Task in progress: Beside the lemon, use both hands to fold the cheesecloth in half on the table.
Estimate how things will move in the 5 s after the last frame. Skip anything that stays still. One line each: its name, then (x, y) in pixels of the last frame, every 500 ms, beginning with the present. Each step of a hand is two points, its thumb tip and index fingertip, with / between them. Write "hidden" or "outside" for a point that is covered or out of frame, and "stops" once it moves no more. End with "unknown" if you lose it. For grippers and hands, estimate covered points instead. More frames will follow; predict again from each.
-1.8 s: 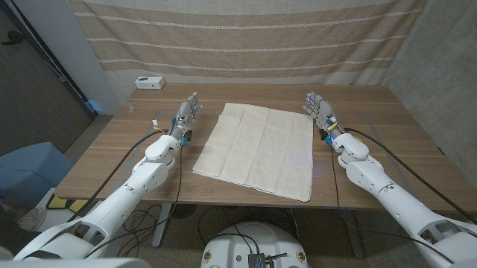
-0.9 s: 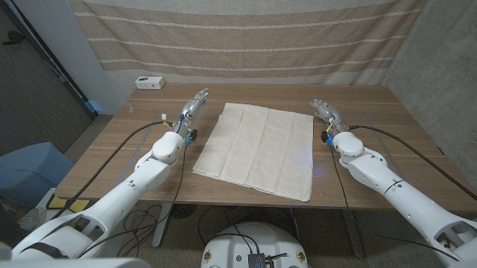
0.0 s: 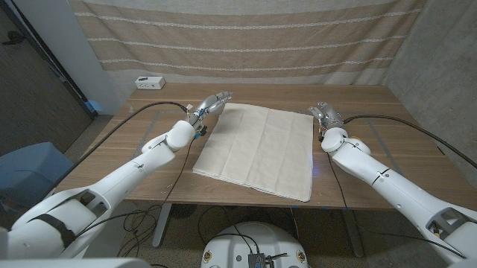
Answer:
cream cheesecloth: (259, 150) (259, 150) (259, 150) (259, 150) (259, 149) (260, 149) (260, 148) (260, 147) (259, 145) (255, 141) (249, 139)
left robot hand: (224, 103)/(232, 93) (236, 107)/(239, 101) (244, 113)/(245, 108) (243, 118)/(245, 113) (241, 121)/(244, 115) (239, 122)/(243, 117) (238, 124)/(243, 119) stops
right robot hand: (309, 109)/(318, 103) (306, 111)/(318, 104) (303, 114)/(317, 106) (302, 117)/(315, 111) (303, 120)/(312, 113) (301, 119)/(307, 113) (297, 112)/(299, 109) (291, 101)/(293, 99) (283, 94)/(285, 90) (270, 86)/(272, 83) (254, 80)/(256, 76)

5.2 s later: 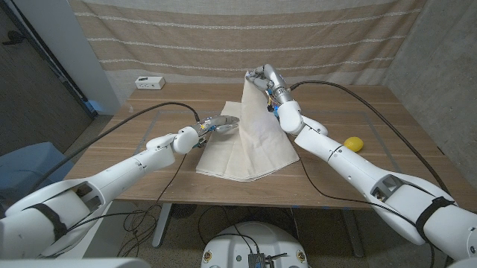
cream cheesecloth: (247, 138) (242, 139) (239, 141) stops
left robot hand: (237, 126)/(240, 120) (234, 126)/(236, 121) (232, 127)/(233, 121) (229, 124)/(229, 119) (224, 117)/(225, 114) (223, 114)/(225, 111) (227, 114)/(229, 109) (230, 114)/(233, 108) (234, 115)/(237, 110) (236, 117)/(239, 112) (236, 118)/(239, 113)
right robot hand: (247, 77)/(250, 73) (234, 82)/(236, 77) (227, 94)/(228, 89) (227, 104)/(228, 97) (231, 101)/(236, 93) (242, 103)/(250, 94) (258, 106)/(268, 99) (271, 111)/(283, 104) (272, 118)/(286, 111) (275, 126)/(289, 119) (278, 135)/(292, 128)

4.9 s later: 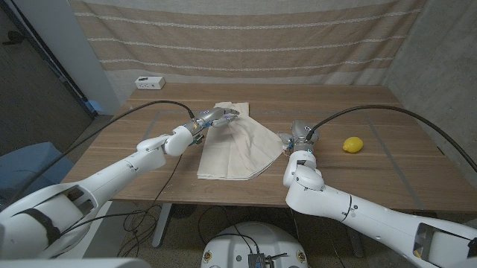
cream cheesecloth: (238, 143) (238, 143) (238, 143) (239, 143) (239, 143) (238, 143) (235, 142) (230, 141) (228, 142) (226, 142) (223, 144)
left robot hand: (236, 118)/(239, 113) (236, 118)/(240, 113) (236, 118)/(240, 113) (235, 118)/(238, 113) (234, 118)/(238, 113) (234, 118)/(238, 114) (233, 118)/(238, 114) (231, 110)/(236, 104) (223, 87)/(229, 80) (211, 63)/(218, 55) (205, 52)/(212, 42)
right robot hand: (278, 134)/(292, 127) (279, 141)/(291, 135) (279, 147)/(289, 140) (281, 148)/(287, 142) (283, 147)/(287, 143) (279, 143)/(283, 140) (265, 133)/(270, 130) (248, 124)/(252, 120) (232, 130)/(236, 125) (214, 144)/(217, 137) (199, 161)/(200, 155)

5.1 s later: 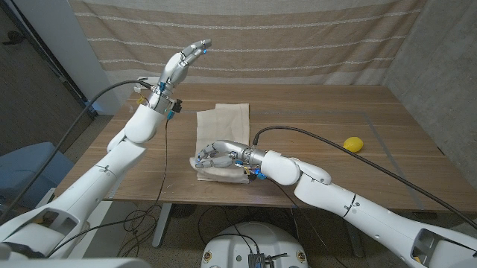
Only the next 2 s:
left robot hand: (204, 51)/(211, 41) (204, 57)/(212, 48) (206, 70)/(212, 61) (205, 84)/(210, 74) (204, 98)/(207, 86)
right robot hand: (196, 165)/(197, 159) (203, 152)/(198, 149) (222, 130)/(212, 124) (237, 118)/(229, 110) (253, 105)/(245, 95)

